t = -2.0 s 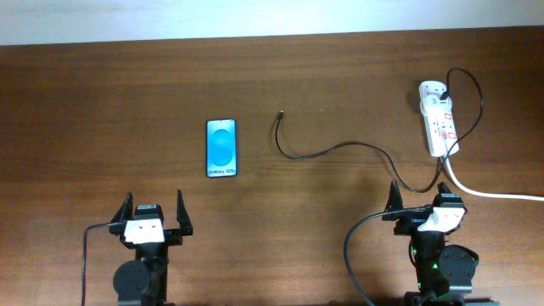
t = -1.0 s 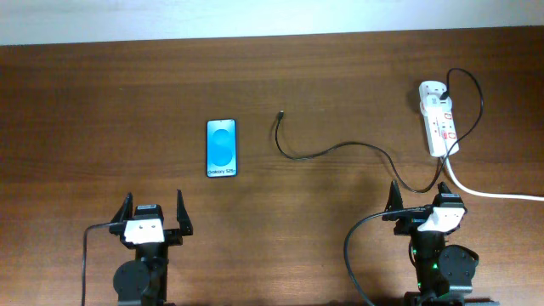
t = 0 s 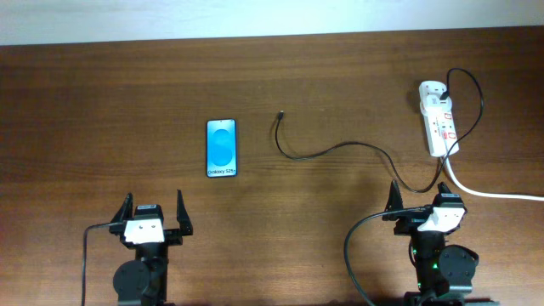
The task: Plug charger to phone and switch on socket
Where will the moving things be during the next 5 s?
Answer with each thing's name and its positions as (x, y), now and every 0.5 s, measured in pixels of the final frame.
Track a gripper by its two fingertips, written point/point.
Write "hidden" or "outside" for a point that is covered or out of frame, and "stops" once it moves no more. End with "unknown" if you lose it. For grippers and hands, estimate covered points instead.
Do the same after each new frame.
blue-screen Galaxy phone: (222, 148) (222, 148) (222, 148) (222, 148) (222, 148) (222, 148) (222, 148) (222, 148) (222, 148) (222, 147) (232, 135)
robot's left gripper: (131, 195)/(178, 192) (131, 195)/(178, 192) (131, 195)/(178, 192) (131, 195)/(178, 192) (131, 195)/(178, 192) (133, 190)/(180, 189) (146, 115)/(191, 119) (195, 131)/(233, 129) (206, 144)/(240, 143) (208, 146)/(237, 144) (209, 113)/(238, 110)
robot's right gripper: (395, 183)/(439, 184) (395, 183)/(440, 184) (395, 183)/(440, 184) (395, 183)/(440, 184) (395, 183)/(440, 184) (395, 182)/(440, 184) (393, 157)/(440, 154) (380, 138)/(422, 142) stops

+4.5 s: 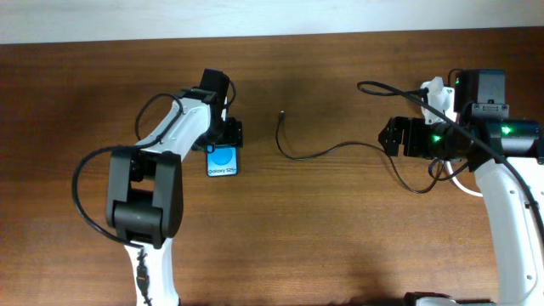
blue-screen Galaxy phone: (222, 147) (232, 135) (243, 124) (253, 112) (253, 112) (253, 111) (255, 114) (275, 76) (276, 56) (262, 56) (254, 61)
robot's left gripper: (208, 146)/(237, 144) (209, 113)/(238, 110) (206, 97)/(237, 89) (247, 121)/(267, 94) (256, 120)/(267, 86) (245, 123)/(259, 93) (250, 126)/(264, 95) (253, 99)/(281, 71) (264, 68)/(273, 43) (267, 58)/(267, 53) (249, 54)/(249, 54)
robot's right gripper: (380, 137)/(422, 142) (380, 136)/(421, 140) (379, 135)/(419, 139) (375, 130)/(414, 137) (375, 128)/(413, 138) (270, 107)/(298, 117) (263, 114)/(264, 115) (299, 89)/(299, 89) (273, 63)/(273, 63) (266, 60)/(266, 61) (307, 42)/(324, 74)

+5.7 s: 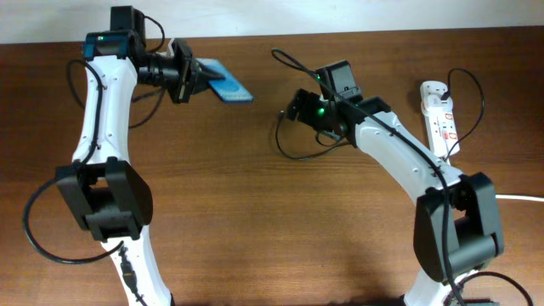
blue-screen Galaxy phone: (222, 81) (205, 94) (207, 83) (215, 65) (230, 49) (234, 48) (236, 49) (242, 50) (235, 48) (234, 47) (232, 44)
black charger cable: (382, 150) (382, 150) (384, 152) (386, 153) (349, 143) stops
robot's left gripper: (224, 77)/(224, 77) (203, 95)/(203, 94) (201, 97)/(201, 96) (219, 62)/(219, 62) (234, 47)/(234, 46) (238, 45)/(238, 45) (238, 45)/(238, 45) (250, 48)/(250, 48) (240, 45)/(240, 45) (236, 44)/(236, 44) (236, 41)/(236, 40)
robot's right gripper: (290, 108)/(322, 123) (270, 126)/(284, 132) (276, 124)/(277, 124) (303, 120)/(303, 120) (249, 111)/(250, 111) (251, 116)/(251, 116) (250, 111)/(250, 111) (247, 112)/(248, 112) (258, 106)/(258, 106) (251, 106)/(251, 106) (250, 111)/(250, 111)

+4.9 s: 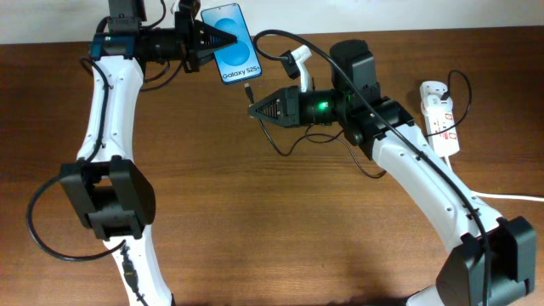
blue-screen Galaxy phone: (231, 43) (237, 45) (239, 44) (238, 67) (237, 91) (249, 118) (257, 137) (257, 142) stops
black charger cable: (351, 142) (351, 142) (353, 142) (353, 152) (353, 164) (358, 166) (363, 164) stops
robot's left gripper: (235, 40)/(235, 40) (242, 42)/(242, 42) (244, 42)/(244, 42) (248, 43)/(248, 42) (236, 57)/(236, 57) (259, 125)/(260, 125) (262, 138)/(265, 136) (229, 139)/(254, 132) (181, 63)/(227, 56) stops
robot's right gripper: (250, 111)/(250, 111) (252, 109)/(252, 109) (256, 106)/(256, 106) (256, 105)/(256, 105) (272, 114)/(284, 116) (298, 125)/(320, 129) (305, 125)/(329, 131) (305, 125)/(331, 131) (434, 89)/(472, 107) (532, 96)/outside (482, 107)/(506, 131)

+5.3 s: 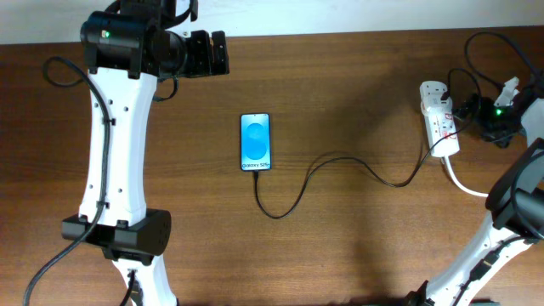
robot's left gripper: (180, 66)/(227, 59) (180, 66)/(227, 59) (180, 66)/(227, 59) (180, 66)/(227, 59) (180, 66)/(227, 59) (180, 66)/(227, 59) (180, 66)/(227, 59) (180, 66)/(227, 59) (180, 66)/(226, 59) (180, 66)/(226, 59) (140, 64)/(189, 62)
robot's right gripper: (455, 113)/(482, 133) (449, 115)/(479, 133) (447, 117)/(475, 138) (449, 114)/(477, 134) (446, 118)/(474, 140) (517, 24)/outside (410, 119)/(461, 120) (403, 136)/(449, 146) (398, 176)/(443, 177) (392, 182)/(435, 185) (392, 182)/(435, 185)

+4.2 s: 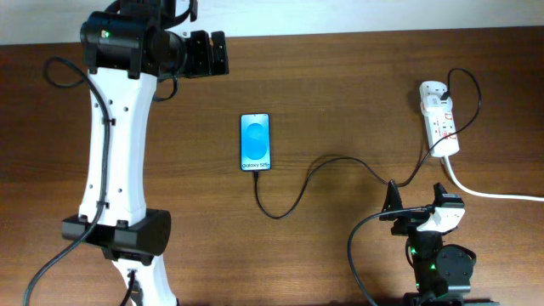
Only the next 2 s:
robot's left gripper: (180, 66)/(226, 59) (178, 66)/(225, 59) (142, 106)/(192, 113) (137, 188)/(184, 190) (142, 192)/(188, 194)

